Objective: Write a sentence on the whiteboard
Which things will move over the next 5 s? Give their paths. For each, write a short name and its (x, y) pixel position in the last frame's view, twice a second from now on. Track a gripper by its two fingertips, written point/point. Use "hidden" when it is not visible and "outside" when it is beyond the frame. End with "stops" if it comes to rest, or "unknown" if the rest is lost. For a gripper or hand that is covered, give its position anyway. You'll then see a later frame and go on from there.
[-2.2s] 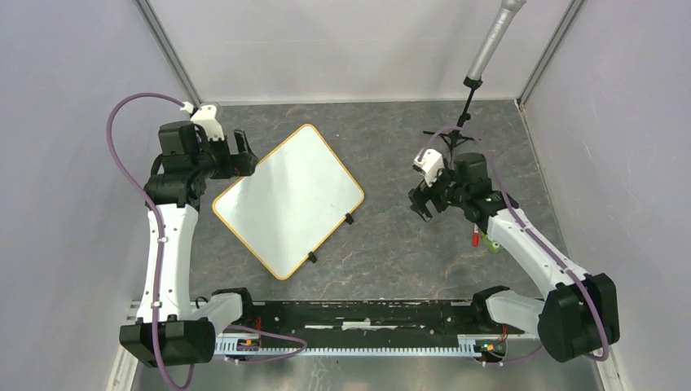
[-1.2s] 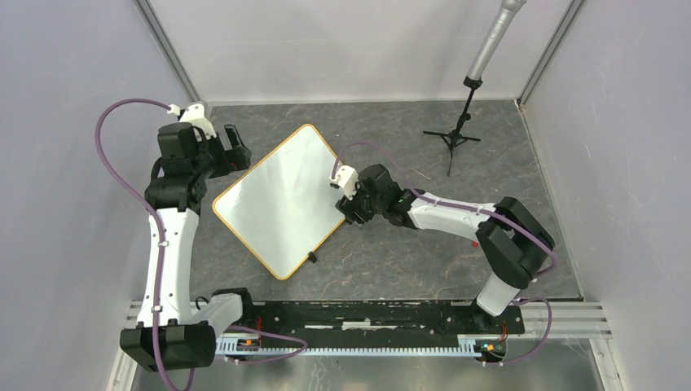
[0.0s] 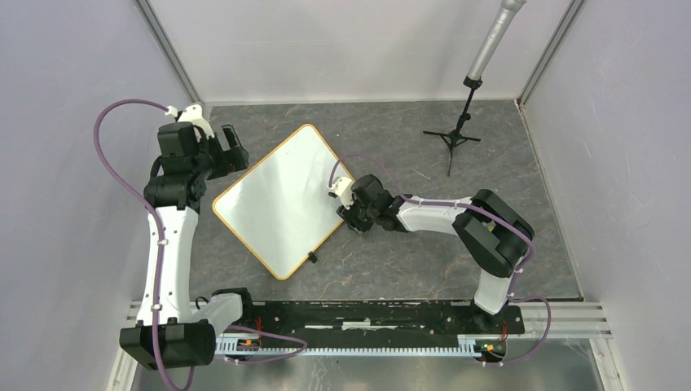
yellow-framed whiteboard: (289, 201) (299, 203) (325, 208) (348, 212) (359, 214) stops
white marker pen: hidden (476, 223) (476, 223) (476, 223) (476, 223) (476, 223) (476, 223) (476, 223) (477, 223) (471, 214) (444, 154)
red marker cap: hidden (475, 239) hidden hidden hidden hidden (475, 239) (475, 239) (479, 239) (476, 231) (443, 176)
green owl eraser: (493, 240) hidden hidden (493, 240) (493, 240) (493, 240) (493, 240) (493, 240) (495, 239) (504, 239) (509, 239)
robot's left gripper: (214, 162)/(246, 153) (219, 162)/(249, 153) (222, 162)/(251, 152) (225, 162)/(254, 152) (230, 160)/(258, 150) (231, 156)/(258, 146) (233, 151)/(261, 143) (234, 158)/(262, 150) (233, 159)/(261, 151) (234, 159)/(262, 151) (251, 129)/(276, 130)
robot's right gripper: (349, 226)/(355, 217) (361, 224)/(361, 224) (389, 237)/(389, 237) (405, 244)/(405, 244) (410, 259)/(417, 254) (409, 267)/(429, 249) (441, 209)/(467, 196) (466, 227)/(485, 222) (470, 222)/(480, 220) (472, 219)/(472, 219) (454, 143)/(454, 143)

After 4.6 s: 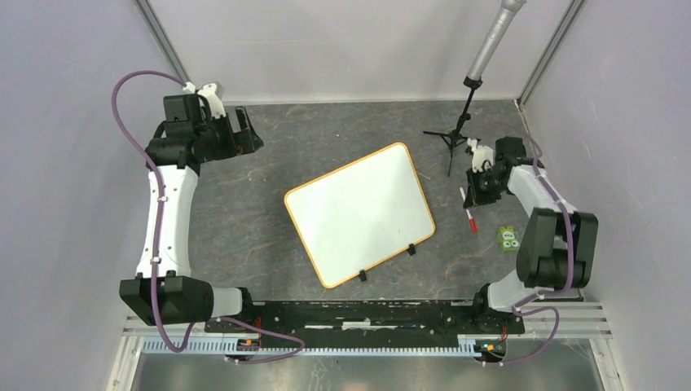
white marker pen: (468, 208) (435, 133) (416, 115) (402, 112) (398, 116) (386, 131) (374, 159) (375, 178) (381, 188) stops
red marker cap: (473, 226) (432, 158) (408, 140) (391, 137) (387, 141) (370, 154) (352, 175) (350, 188) (355, 193) hidden hidden
robot's left gripper: (232, 149)/(261, 143) (268, 126)/(291, 131) (322, 117)/(343, 131) (372, 135)/(389, 144) (386, 138)/(397, 142) (384, 150)/(384, 150) (354, 179)/(354, 179) (363, 191)/(363, 191) (363, 196)/(363, 196) stops
robot's right gripper: (467, 205)/(467, 205) (441, 124)/(441, 124) (412, 103)/(412, 103) (402, 111)/(402, 111) (397, 116)/(397, 116) (389, 117)/(400, 119) (396, 159)/(403, 147) (382, 180)/(383, 167) (379, 188)/(380, 180) (376, 193)/(376, 187) (376, 192)/(376, 190)

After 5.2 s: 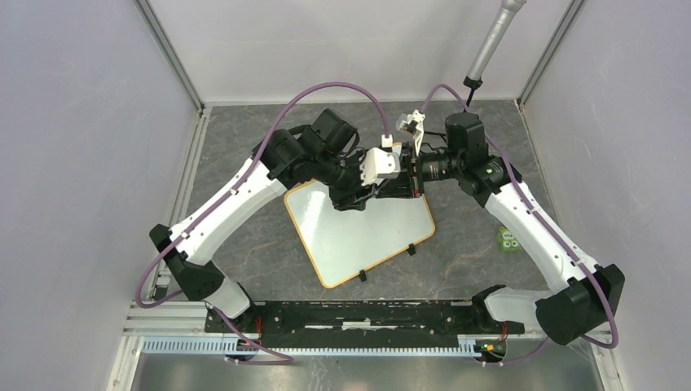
white marker pen: (387, 191) (390, 192) (389, 192) (390, 192) (389, 192) (389, 192) (404, 176) (409, 181) (400, 192) (397, 196) (394, 197)
red marker cap: hidden (357, 195) (355, 194) (356, 194) (356, 194) (354, 194) hidden hidden hidden hidden (254, 217)
robot's left gripper: (363, 190)/(365, 207) (349, 181)/(353, 205) (364, 199)/(364, 201) (364, 197)/(365, 200) (364, 198)/(365, 201) (362, 199)/(363, 201) (322, 183)/(323, 185) (255, 169)/(257, 170) (254, 199)/(256, 199) (257, 207)/(260, 208) (257, 210)/(263, 211)
robot's right gripper: (376, 192)/(376, 191) (375, 190)/(375, 188) (374, 190)/(374, 188) (375, 193)/(375, 188) (374, 192)/(374, 188) (375, 191)/(375, 189) (404, 169)/(405, 168) (403, 180)/(404, 179) (393, 194)/(394, 192) (391, 195)/(391, 194) (388, 197)/(389, 195)

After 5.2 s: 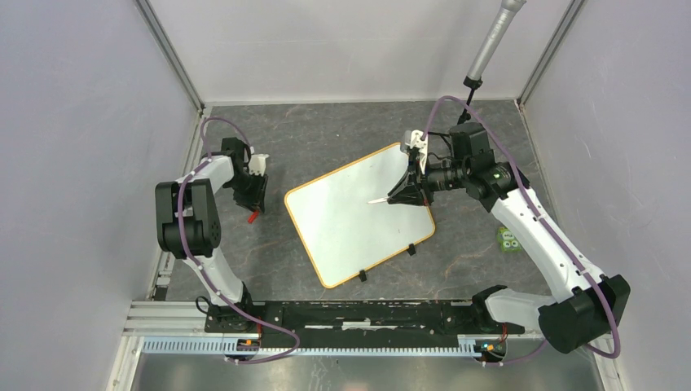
white marker pen: (393, 198) (383, 198) (367, 198) (351, 197) (345, 209) (342, 220) (337, 221) (338, 219) (336, 215) (332, 210) (329, 209)
robot's left gripper: (257, 210)/(264, 211) (248, 152)/(266, 155) (297, 169)/(305, 172) (322, 185)/(322, 185) (332, 189)/(333, 189) stops
robot's right gripper: (388, 198)/(388, 196) (380, 192)/(380, 191) (354, 190)/(354, 188) (341, 190)/(341, 188) (339, 211)/(339, 209) (338, 221)/(338, 219) (332, 219)/(332, 217) (332, 219)/(332, 217) (329, 216)/(329, 213) (323, 208)/(324, 206) (322, 206)/(323, 204)

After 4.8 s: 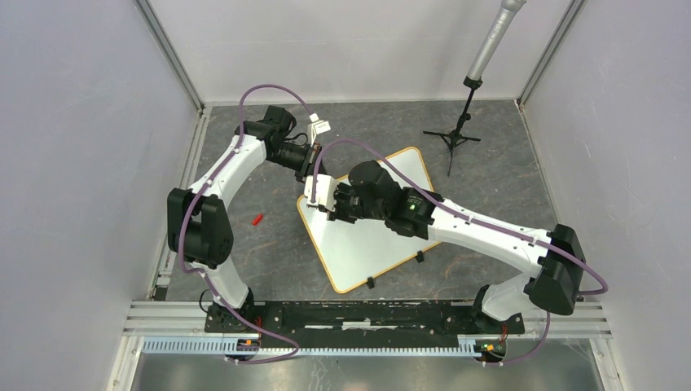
white marker pen: (329, 208) (329, 210) (330, 216) (333, 225) (331, 221) (326, 215) (329, 210) (331, 218) (333, 226) (333, 221) (334, 217)
robot's right gripper: (323, 206)/(323, 204) (323, 206)/(324, 204) (325, 209)/(326, 207) (330, 223)/(331, 221) (328, 217)/(328, 215) (324, 210)/(324, 208) (327, 204)/(327, 202) (334, 209)/(335, 207) (330, 223)/(331, 221) (332, 219)/(332, 217) (335, 213)/(335, 211)

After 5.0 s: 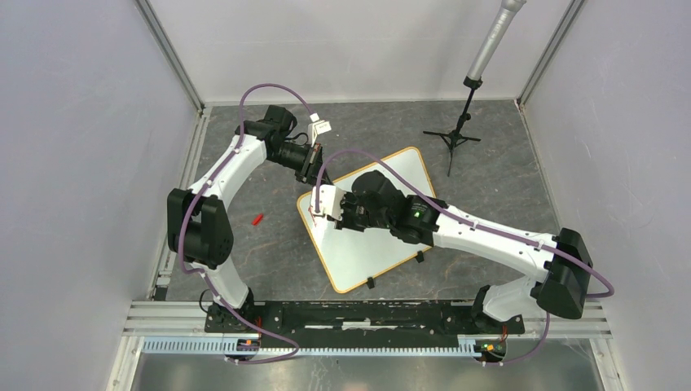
white marker pen: (334, 217) (337, 218) (339, 219) (339, 215) (340, 215) (345, 213) (343, 211) (341, 210) (344, 215) (348, 215) (350, 206)
robot's right gripper: (335, 213)/(335, 211) (336, 212)/(337, 210) (338, 218)/(338, 216) (339, 211)/(340, 209) (339, 212)/(340, 210) (345, 210)/(346, 208) (344, 207)/(345, 205) (341, 208)/(341, 206) (342, 213)/(342, 211) (348, 212)/(348, 210) (350, 205)/(351, 203)

